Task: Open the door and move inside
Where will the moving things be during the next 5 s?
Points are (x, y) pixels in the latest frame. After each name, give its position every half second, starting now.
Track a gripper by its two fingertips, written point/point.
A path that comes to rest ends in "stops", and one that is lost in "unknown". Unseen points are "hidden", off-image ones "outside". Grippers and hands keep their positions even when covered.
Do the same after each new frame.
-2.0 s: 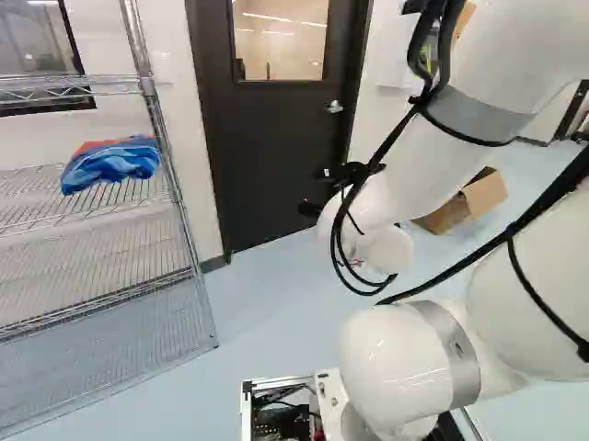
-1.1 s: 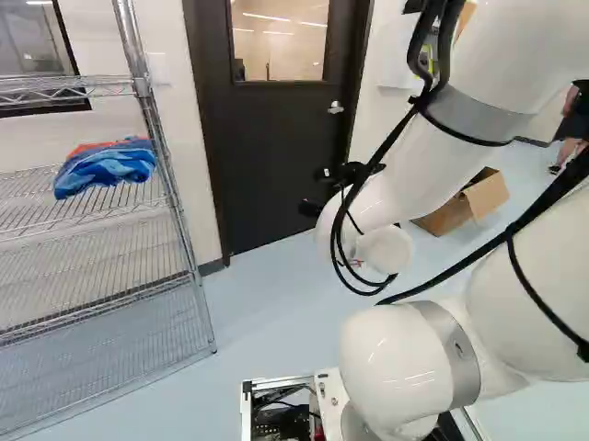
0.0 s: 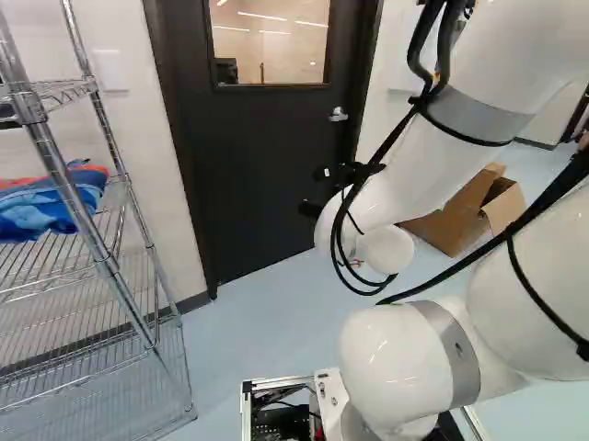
dark door with window: (266, 131) (255, 138) (246, 144) (237, 149) (228, 153) (223, 155) stops
robot's right gripper: (305, 200)/(345, 198) (305, 200)/(345, 198) (305, 200)/(345, 198) (305, 200)/(345, 198) (305, 200)/(345, 198) (304, 197)/(343, 195) (304, 184)/(342, 183) (303, 170)/(341, 169) (303, 157)/(340, 157) (303, 146)/(341, 145) (303, 133)/(341, 134)

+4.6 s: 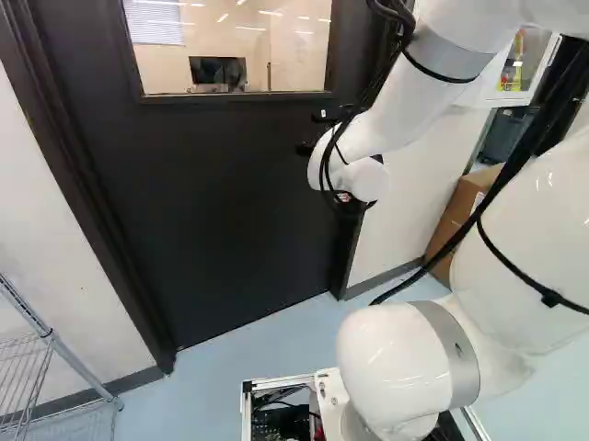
robot's right gripper: (303, 143)/(341, 143) (303, 131)/(341, 131) (299, 121)/(338, 118) (300, 118)/(337, 112) (300, 127)/(335, 120) (299, 137)/(334, 131) (298, 149)/(333, 142) (298, 159)/(332, 153) (300, 169)/(333, 163) (302, 180)/(336, 174) (304, 174)/(339, 168)

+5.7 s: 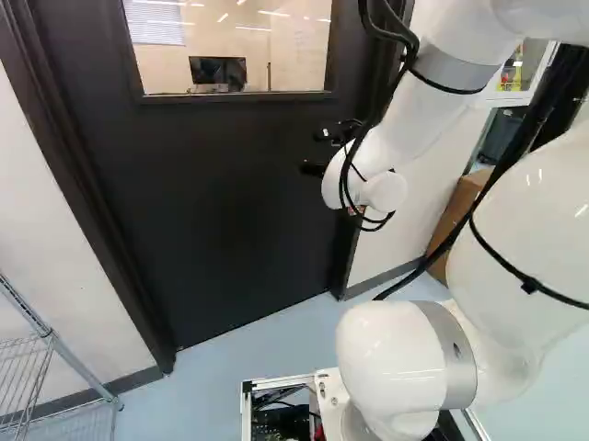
robot's right gripper: (305, 161)/(341, 154) (305, 151)/(343, 144) (306, 139)/(344, 132) (306, 132)/(343, 126) (308, 137)/(343, 131) (307, 147)/(341, 141) (307, 156)/(340, 151) (306, 165)/(339, 160) (304, 171)/(336, 165) (300, 169)/(331, 162) (299, 166)/(329, 160)

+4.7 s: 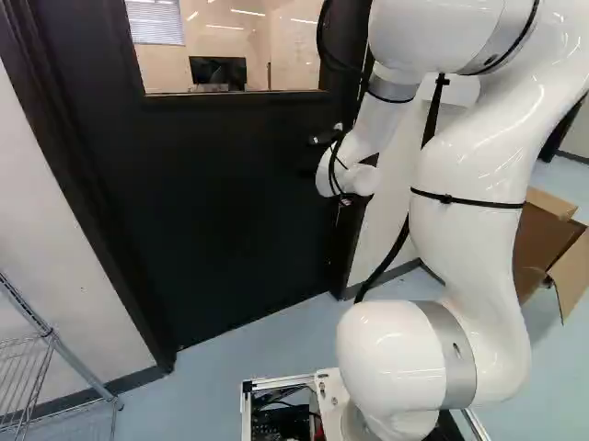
dark door with window: (219, 152) (216, 151) (213, 149) (210, 148) (206, 146) (202, 144) (199, 142) stops
robot's right gripper: (300, 168)/(330, 161) (299, 165)/(329, 159) (297, 161)/(325, 156) (291, 158)/(319, 153) (285, 155)/(313, 150) (279, 152)/(306, 148) (273, 150)/(299, 146) (273, 151)/(300, 147) (273, 155)/(301, 151) (274, 159)/(303, 155) (275, 163)/(305, 159)

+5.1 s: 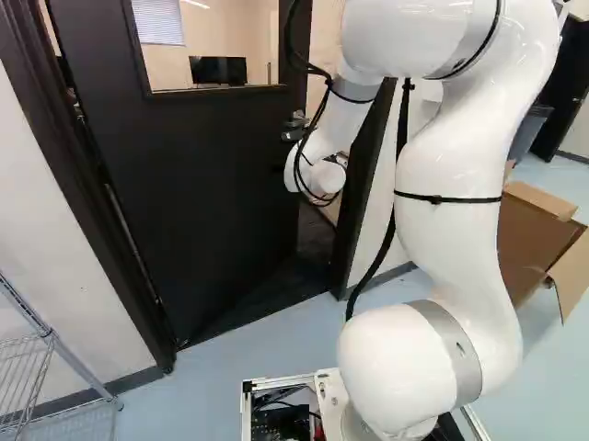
dark door with window: (198, 142) (198, 142) (198, 142) (198, 142) (198, 142) (198, 142) (198, 143) (200, 146) (206, 150) (211, 154) (214, 157)
robot's right gripper: (275, 164)/(306, 160) (277, 169)/(309, 165) (283, 176)/(317, 172) (293, 182)/(328, 180) (300, 187)/(337, 185) stops

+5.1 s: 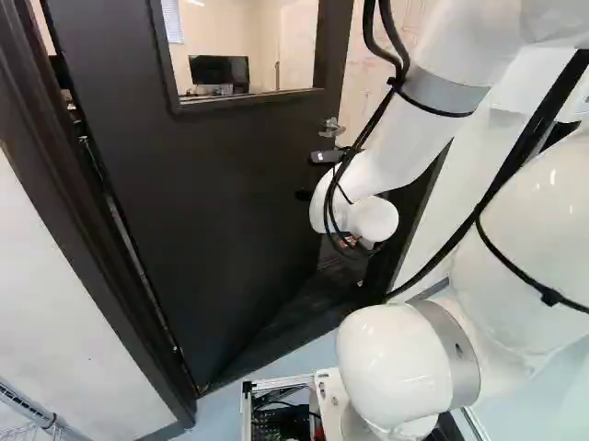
dark door with window: (214, 157) (225, 158) (239, 158) (241, 158) (244, 159) (244, 159) (240, 157) (234, 154) (226, 151) (218, 149) (214, 147)
robot's right gripper: (302, 189)/(339, 187) (302, 189)/(339, 187) (302, 189)/(339, 187) (302, 189)/(339, 187) (302, 188)/(339, 187) (300, 185)/(337, 185) (294, 182)/(330, 182) (287, 179)/(322, 180) (277, 177)/(313, 178) (267, 175)/(302, 176) (256, 174)/(291, 174)

